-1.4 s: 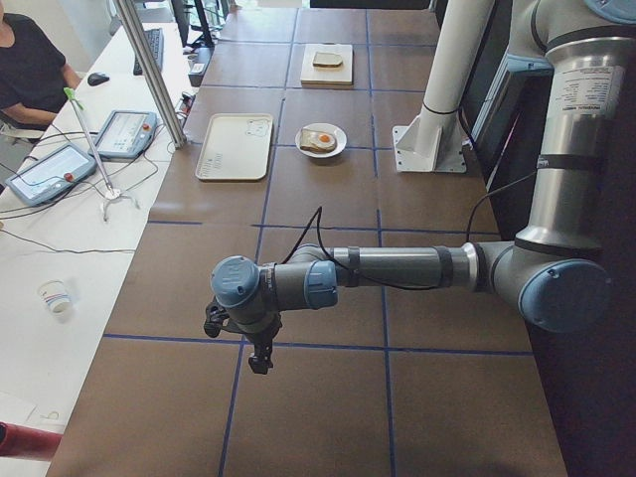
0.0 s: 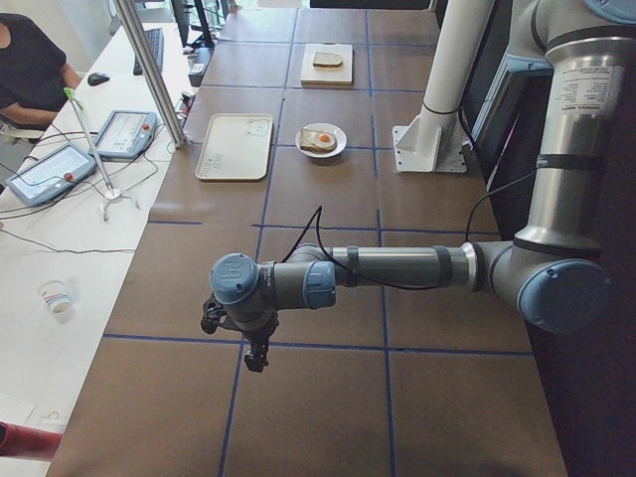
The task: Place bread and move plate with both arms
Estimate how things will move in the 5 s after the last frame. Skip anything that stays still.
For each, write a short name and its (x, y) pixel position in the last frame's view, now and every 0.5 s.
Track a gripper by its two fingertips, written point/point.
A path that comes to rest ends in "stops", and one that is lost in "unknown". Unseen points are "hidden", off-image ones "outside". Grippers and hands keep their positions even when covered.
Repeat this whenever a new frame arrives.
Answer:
robot's right gripper: (316, 0)/outside (314, 3)/outside (314, 18)/(316, 13) (323, 41)/(326, 35) (328, 49)/(330, 42) (325, 55)/(327, 48) (326, 57)/(328, 51) (327, 57)/(328, 52) (327, 57)/(328, 55) (327, 56)/(327, 55) (325, 51)/(325, 51)

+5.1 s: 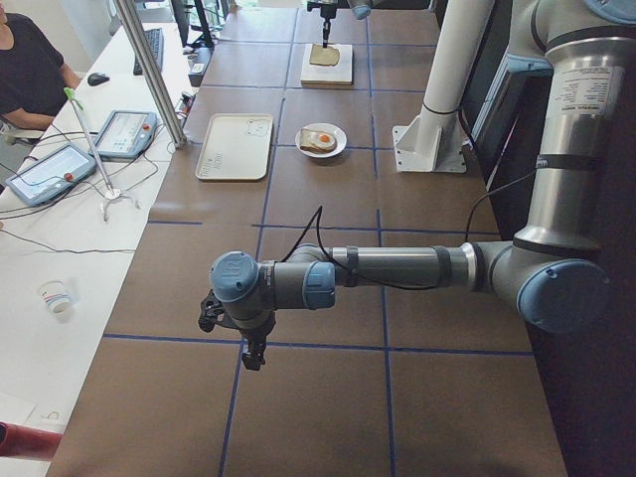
plain bread slice: (324, 56) (318, 77) (313, 98) (309, 116) (313, 123) (316, 130) (319, 134) stops
robot's left gripper: (262, 362)/(272, 326) (262, 362)/(272, 326) (261, 358)/(269, 322) (255, 355)/(263, 318) (253, 354)/(260, 317) (252, 353)/(260, 317) (252, 352)/(260, 316) (248, 335)/(257, 300) (248, 264)/(255, 234) (263, 212)/(265, 185) (278, 184)/(279, 160)
robot's right gripper: (324, 48)/(324, 48) (308, 42)/(308, 42) (297, 67)/(297, 67) (311, 112)/(311, 112) (317, 125)/(317, 125) (318, 126)/(318, 126) (318, 127)/(318, 127) (311, 121)/(313, 116) (302, 98)/(306, 91) (296, 76)/(297, 65) (296, 53)/(293, 41)

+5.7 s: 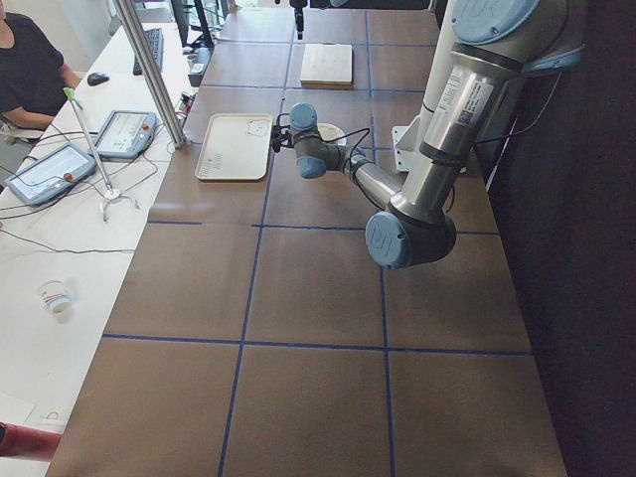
white plate with egg toast: (321, 140) (321, 140) (321, 140) (321, 140) (321, 140) (321, 140) (321, 140) (321, 138) (321, 134) (320, 128) (319, 122)
robot's left gripper: (305, 168)/(305, 146) (316, 161)/(316, 147) (316, 161)/(315, 150) (318, 162)/(318, 152) (319, 163)/(318, 153) (318, 161)/(318, 151) (318, 161)/(318, 152) (318, 158)/(318, 153) (318, 153)/(318, 149) (318, 144)/(317, 140) (318, 135)/(317, 133)

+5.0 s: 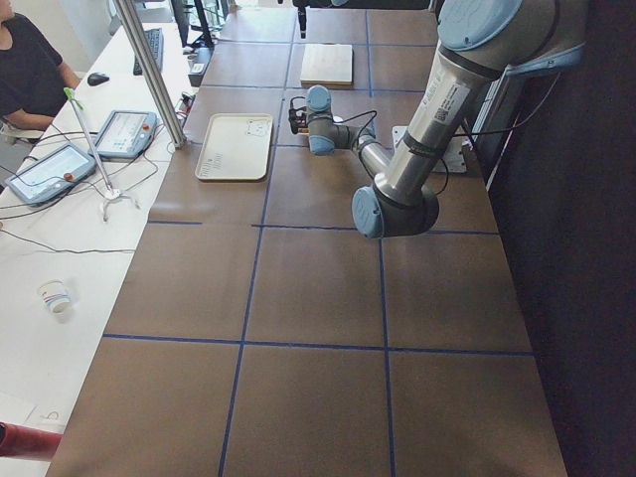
plain bread slice: hidden hidden hidden hidden (276, 99) (265, 107) (250, 116) (235, 126) (230, 131) stops
white plate with egg toast: (319, 122) (319, 118) (318, 113) (302, 109) (286, 105) (271, 112) (257, 123) (242, 133) (237, 139) stops
robot's left gripper: (318, 136)/(317, 134) (318, 128)/(318, 127) (318, 122)/(318, 121) (313, 121)/(313, 120) (295, 117)/(295, 116) (275, 130)/(274, 129) (261, 138)/(261, 137) (252, 144)/(252, 143) (251, 145)/(250, 144) (252, 148)/(249, 142) (251, 152)/(242, 135)

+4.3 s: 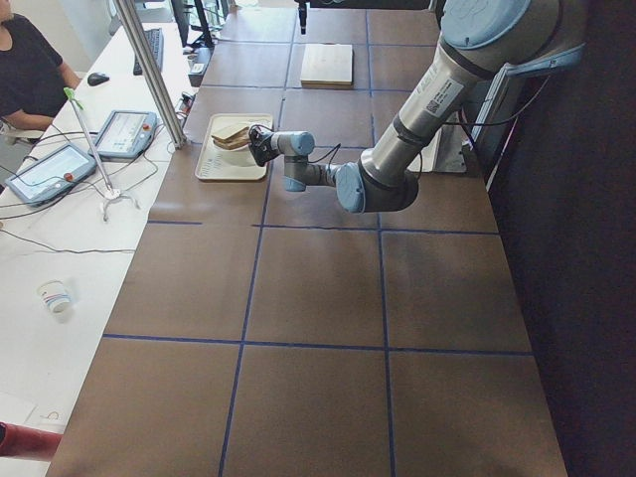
robot's left gripper: (251, 145)/(250, 144) (252, 151)/(246, 138) (250, 156)/(240, 135) (251, 164)/(243, 141) (239, 194)/(237, 170) (226, 238)/(229, 212) (221, 290)/(232, 263) (234, 334)/(249, 302) (275, 363)/(284, 326) (285, 356)/(292, 319) (292, 351)/(300, 315)
robot's right gripper: (303, 35)/(303, 26) (303, 35)/(303, 26) (303, 35)/(303, 26) (303, 35)/(303, 25) (304, 33)/(303, 24) (303, 26)/(303, 17) (309, 16)/(308, 7) (312, 8)/(311, 0) (313, 7)/outside stops

